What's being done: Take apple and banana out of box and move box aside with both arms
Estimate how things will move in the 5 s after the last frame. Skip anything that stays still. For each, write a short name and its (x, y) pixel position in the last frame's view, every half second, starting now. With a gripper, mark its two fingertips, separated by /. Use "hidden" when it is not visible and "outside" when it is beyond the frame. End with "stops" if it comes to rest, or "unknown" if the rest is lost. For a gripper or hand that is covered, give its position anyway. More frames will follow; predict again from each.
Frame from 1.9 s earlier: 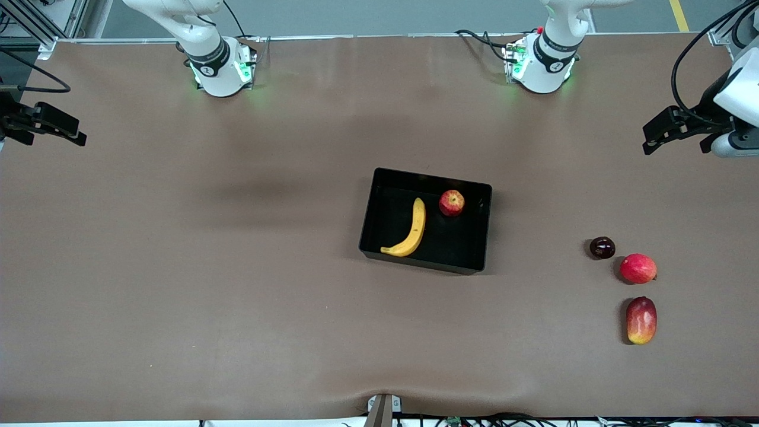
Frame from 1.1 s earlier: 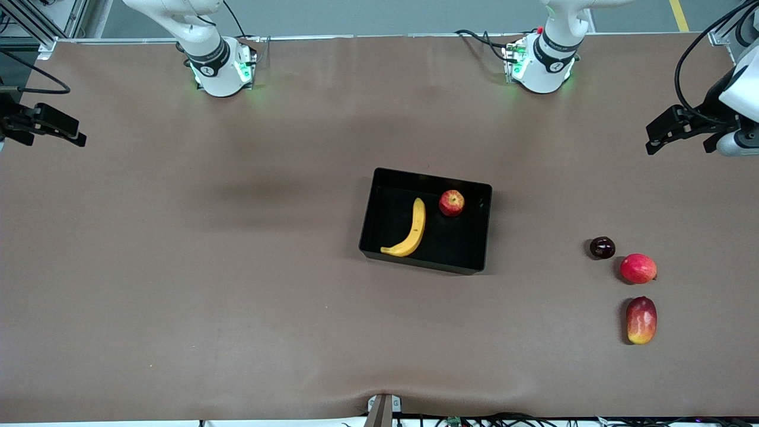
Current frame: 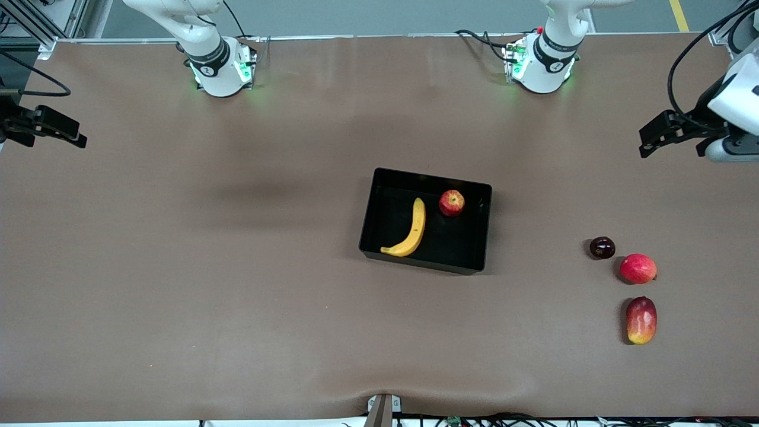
red apple: (452, 203) (452, 203) (452, 203) hidden hidden hidden hidden hidden hidden (569, 256) (576, 266)
robot's left gripper: (643, 155)/(695, 153) (574, 173)/(621, 177) (494, 197)/(534, 200) (445, 204)/(482, 209) (436, 207)/(469, 211) (438, 205)/(469, 208) (443, 204)/(467, 206) (439, 215)/(465, 216) (485, 240)/(515, 242) (552, 266)/(582, 268) (571, 282)/(600, 286)

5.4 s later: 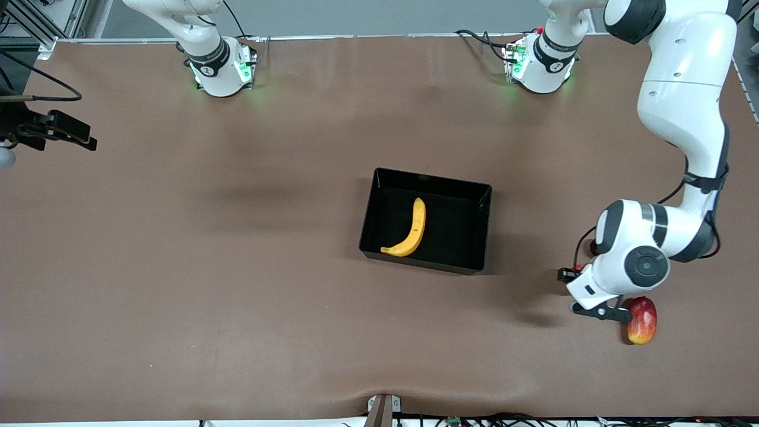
yellow banana: (409, 231) (409, 231) (409, 231) (409, 231) (409, 231) (409, 231) (409, 231) (409, 231) (408, 234) (414, 240) (448, 258)
robot's left gripper: (566, 279)/(594, 283) (557, 273)/(590, 278) (532, 270)/(570, 279) (433, 224)/(468, 231) (391, 212)/(422, 222) (389, 220)/(419, 227) (394, 221)/(424, 225) (396, 219)/(424, 223) (403, 227)/(414, 229) (411, 226)/(424, 228) (450, 246)/(464, 247)
robot's right gripper: (46, 146)/(94, 146) (47, 145)/(94, 145) (47, 145)/(95, 145) (48, 145)/(95, 145) (48, 146)/(95, 146) (52, 151)/(99, 151) (61, 157)/(107, 157) (75, 169)/(119, 168) (102, 178)/(142, 178) (167, 168)/(205, 173) (252, 189)/(289, 195)

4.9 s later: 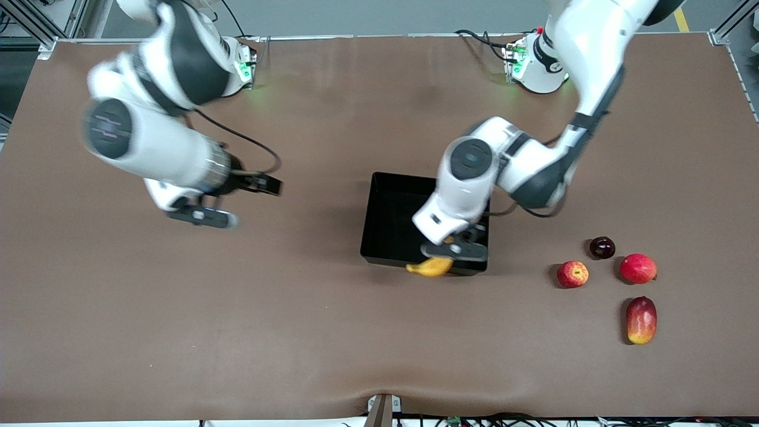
yellow banana: (438, 253) (514, 279) (577, 298) (598, 310) (592, 310) stops
black box: (426, 223) (426, 223) (426, 223) (426, 223) (426, 223) (420, 227) (399, 234) (345, 237) (264, 230) (193, 219) (168, 218)
robot's left gripper: (440, 241)/(454, 242) (515, 271)/(529, 273) (589, 292)/(604, 296) (598, 305)/(612, 311) (592, 304)/(605, 309) (605, 303)/(641, 316) (624, 277)/(668, 286) (630, 235)/(680, 236) (631, 198)/(686, 198) (627, 169)/(683, 168) (633, 156)/(686, 155)
robot's right gripper: (239, 185)/(276, 191) (314, 210)/(348, 216) (345, 220)/(363, 222) (352, 225)/(362, 227) (344, 216)/(375, 223) (356, 220)/(367, 222) (349, 226)/(351, 226) (274, 220)/(276, 220) (199, 220)/(201, 220) (122, 218)/(124, 218) (114, 222)/(116, 222)

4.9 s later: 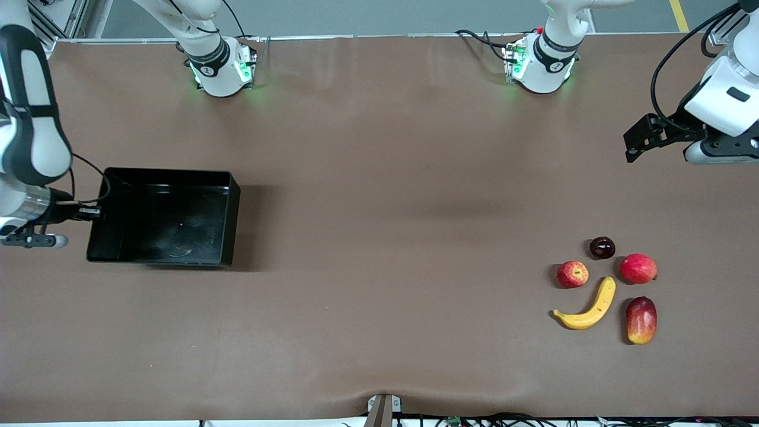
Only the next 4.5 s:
robot's right gripper: (106, 219)/(107, 219) (117, 221)/(119, 221) (77, 231)/(102, 226) (25, 251)/(63, 237) outside/(46, 239) (9, 234)/(54, 215) (22, 189)/(64, 183) (11, 143)/(59, 143) (12, 134)/(61, 132) (4, 139)/(53, 138)

